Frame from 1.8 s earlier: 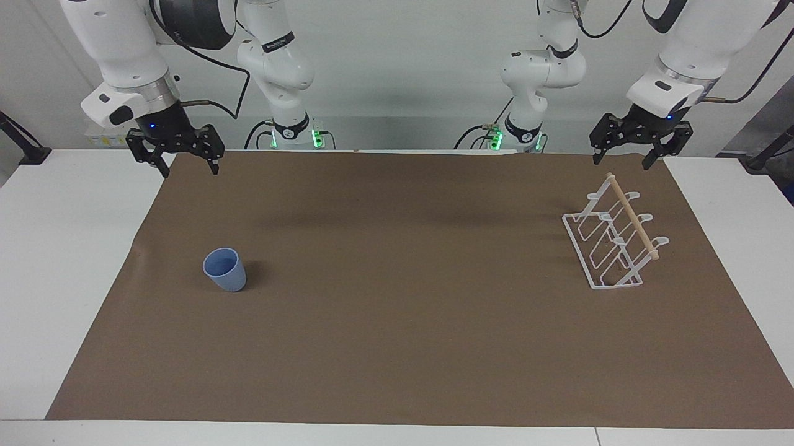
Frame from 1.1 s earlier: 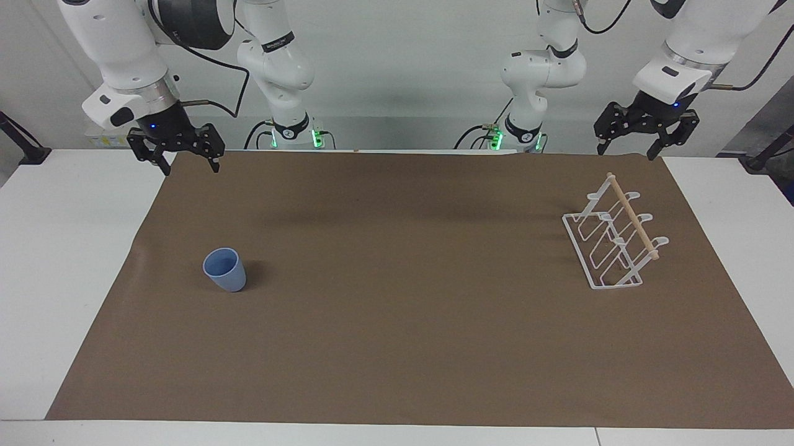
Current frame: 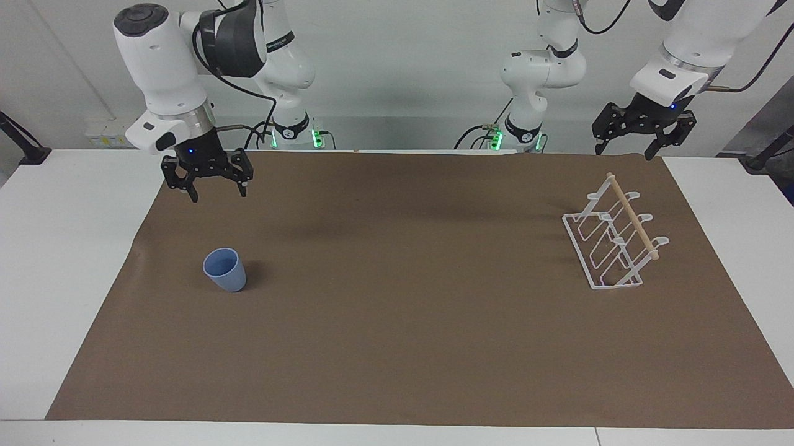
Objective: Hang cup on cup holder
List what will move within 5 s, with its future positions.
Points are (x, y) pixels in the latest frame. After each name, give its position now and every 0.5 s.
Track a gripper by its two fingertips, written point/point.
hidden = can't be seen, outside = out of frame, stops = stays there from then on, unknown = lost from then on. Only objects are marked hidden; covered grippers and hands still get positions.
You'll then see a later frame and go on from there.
blue cup: (225, 270) (225, 270) (225, 270) (225, 270) (223, 271) (215, 265) (208, 236) (246, 202) (321, 176) (396, 145) (447, 127)
robot's left gripper: (600, 151)/(647, 155) (600, 151)/(646, 155) (599, 151)/(646, 155) (599, 151)/(645, 155) (598, 151)/(644, 156) (597, 150)/(643, 155) (596, 150)/(641, 155) (592, 151)/(637, 157) (576, 147)/(620, 158) (547, 136)/(586, 159) (535, 129)/(564, 160)
robot's right gripper: (198, 200)/(242, 195) (214, 247)/(254, 241) (221, 268)/(259, 262) (227, 271)/(263, 265) (237, 272)/(250, 270) (232, 267)/(234, 267) (219, 234)/(221, 233) (261, 191)/(264, 190) (337, 165)/(338, 163) (407, 130)/(409, 129) (455, 112)/(457, 110)

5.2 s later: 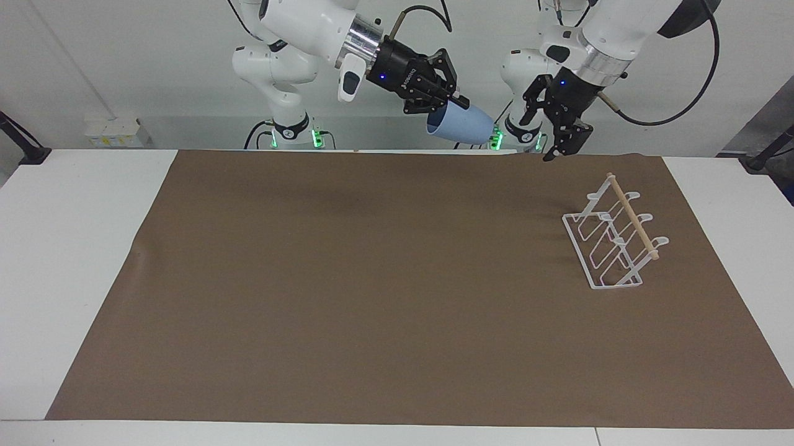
blue cup: (460, 123) (459, 123) (459, 123) (459, 123) (459, 123) (462, 126) (490, 143) (540, 163) (590, 173) (621, 181) (632, 199)
robot's left gripper: (525, 125)/(548, 158) (505, 120)/(519, 154) (473, 121)/(484, 154) (459, 120)/(470, 150) (459, 126)/(469, 150) (460, 127)/(470, 151) (485, 143)/(497, 165) (550, 161)/(566, 182) (601, 164)/(619, 182) (625, 167)/(646, 184) (633, 183)/(652, 201)
robot's right gripper: (466, 108)/(468, 106) (465, 109)/(467, 107) (465, 110)/(467, 108) (464, 110)/(466, 108) (464, 110)/(466, 108) (460, 115)/(470, 104) (448, 121)/(472, 93) (400, 161)/(431, 139) (325, 186)/(361, 177) (277, 180)/(315, 177) (258, 181)/(296, 178)

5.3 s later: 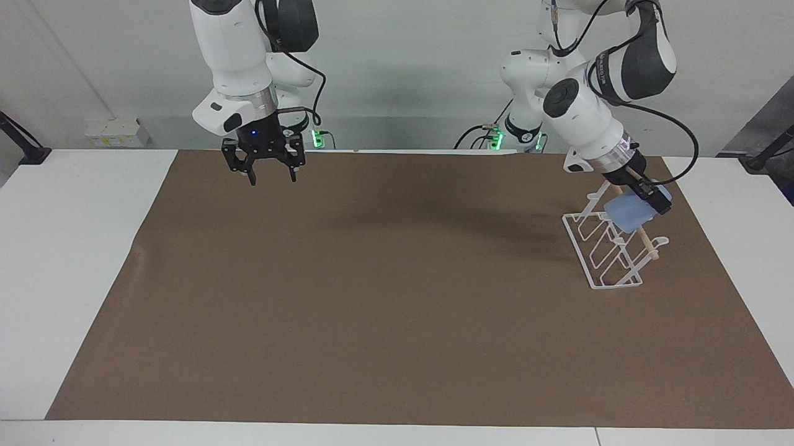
blue cup: (638, 208) (639, 224) (640, 228) (643, 231) (603, 254) stops
robot's left gripper: (648, 192)/(667, 210) (654, 208)/(670, 226) (655, 213)/(670, 231) (658, 214)/(673, 232) (655, 210)/(676, 232) (628, 192)/(665, 205) (599, 177)/(643, 183) (601, 175)/(647, 181) (604, 170)/(650, 174) (603, 166)/(648, 167) (605, 165)/(650, 166)
robot's right gripper: (256, 182)/(293, 179) (251, 182)/(289, 179) (249, 181)/(291, 177) (248, 181)/(291, 177) stops

